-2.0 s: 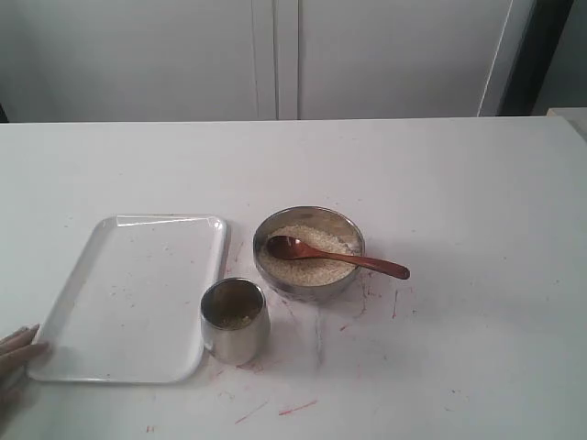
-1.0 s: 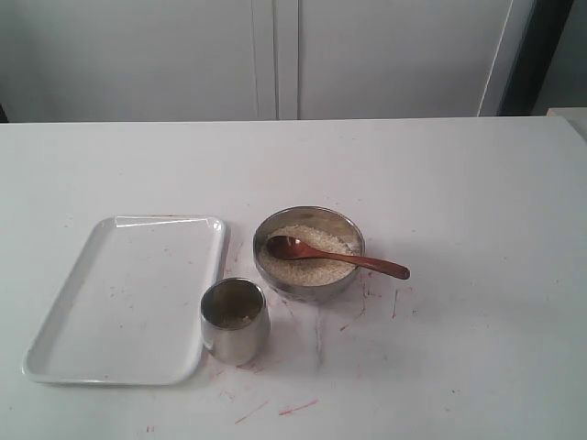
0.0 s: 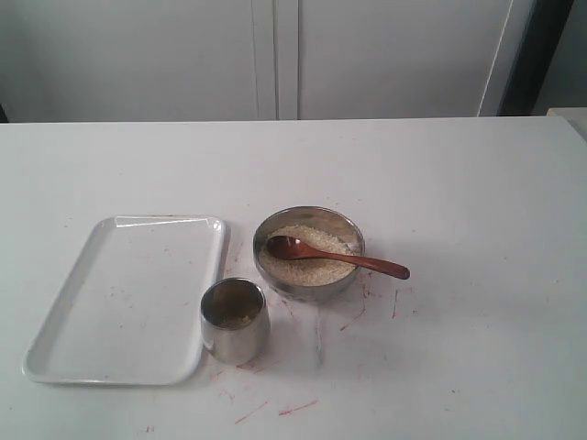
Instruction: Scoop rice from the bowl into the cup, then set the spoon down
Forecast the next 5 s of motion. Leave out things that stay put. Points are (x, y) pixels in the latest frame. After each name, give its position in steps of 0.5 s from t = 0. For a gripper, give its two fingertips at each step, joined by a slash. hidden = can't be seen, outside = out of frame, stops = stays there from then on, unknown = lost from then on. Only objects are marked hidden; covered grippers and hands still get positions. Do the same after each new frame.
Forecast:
robot's right gripper: outside outside outside outside outside (518, 168)/(518, 167) (434, 278)/(434, 278) (379, 240)/(418, 212) (384, 272)/(414, 238) (382, 288)/(406, 251) (378, 289)/(402, 254)

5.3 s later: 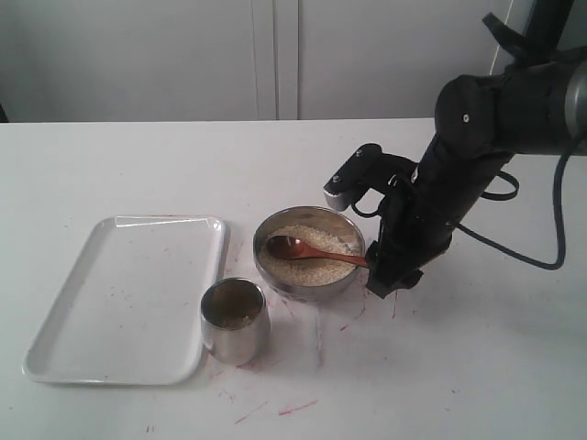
wooden spoon: (330, 257) (330, 257) (330, 257) (330, 257) (331, 256) (333, 256) (335, 251) (338, 235) (350, 231) (348, 221) (345, 221)
robot's right gripper: (378, 288)/(400, 255) (383, 295)/(397, 274) (381, 280)/(393, 263) (383, 285)/(395, 267) (382, 282)/(394, 265) (385, 280)/(392, 268) (389, 285)/(396, 273) (389, 263)/(395, 249) (414, 252)/(420, 236) (415, 233)/(419, 214) (419, 236)/(421, 217)

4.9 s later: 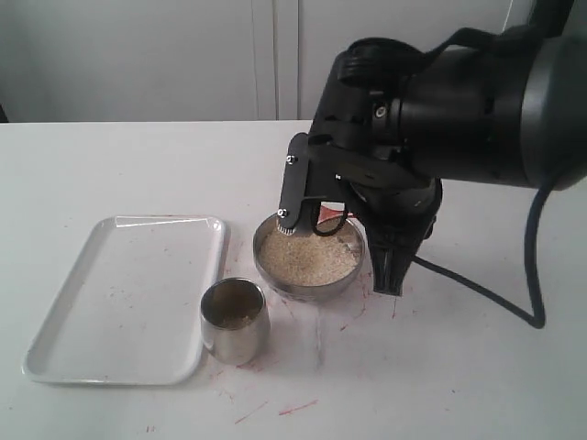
wooden spoon: (345, 216) (343, 238) (342, 259) (341, 262) (340, 260) (343, 256) (345, 253) (335, 252) (324, 250) (323, 248) (312, 256)
robot's right gripper: (410, 227)/(413, 208) (418, 258)/(419, 239) (400, 279)/(403, 261) (394, 290)/(402, 273) (385, 295)/(394, 279) (378, 302)/(389, 286) (402, 289)/(413, 273) (383, 288)/(395, 273) (370, 292)/(382, 277) (375, 294)/(388, 280) (354, 309)/(367, 294)

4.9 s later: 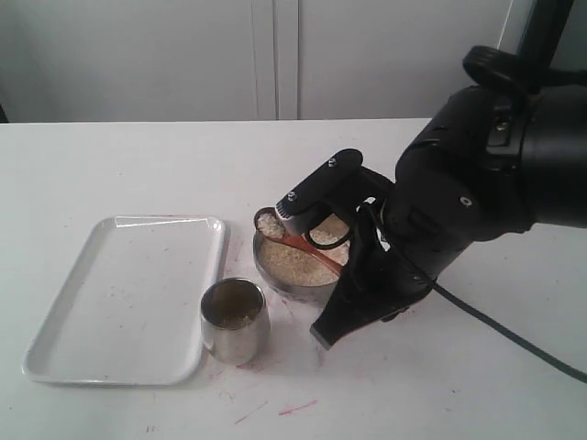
wooden spoon: (314, 252) (304, 271) (294, 290) (291, 284) (290, 273) (297, 271) (301, 266) (299, 266) (294, 269) (294, 272) (299, 275)
robot's right gripper: (361, 304)/(375, 290) (341, 333)/(354, 316) (359, 335)/(369, 316) (364, 316)/(372, 296) (360, 305)/(367, 284) (371, 301)/(376, 279) (373, 293)/(377, 271) (371, 281)/(374, 259) (372, 277)/(373, 255) (367, 276)/(367, 254) (370, 274)/(371, 251)

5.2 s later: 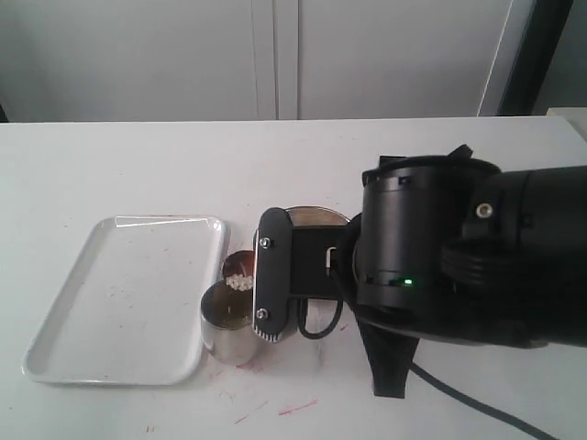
wooden spoon: (301, 276) (305, 279) (301, 282) (305, 277) (305, 280) (304, 281) (302, 284) (301, 287) (303, 280) (275, 276) (204, 211)
robot's right gripper: (378, 285)/(378, 263) (379, 289)/(380, 266) (376, 286)/(376, 264) (377, 284)/(376, 261) (373, 292)/(373, 269) (380, 288)/(380, 265) (381, 288)/(381, 265) (379, 286)/(379, 263) (381, 283)/(381, 261) (343, 312)/(348, 290) (281, 260)/(298, 246)

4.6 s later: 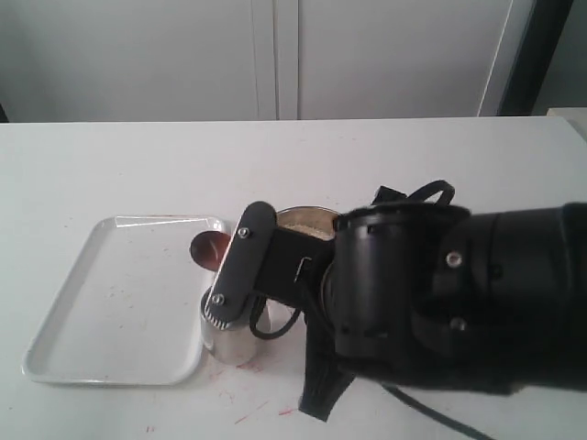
wooden spoon: (266, 276) (182, 187) (110, 171) (89, 225) (94, 261) (110, 285) (116, 298) (119, 305) (120, 309) (117, 311) (114, 313)
robot's right gripper: (337, 306)/(345, 284) (241, 249)/(261, 237) (144, 251)/(167, 243) (111, 288)/(132, 278) (131, 323)/(149, 312) (142, 331)/(159, 319) (152, 339)/(168, 327) (152, 341)/(168, 329) (157, 351)/(173, 339) (156, 352)/(172, 340) (133, 347)/(162, 327)

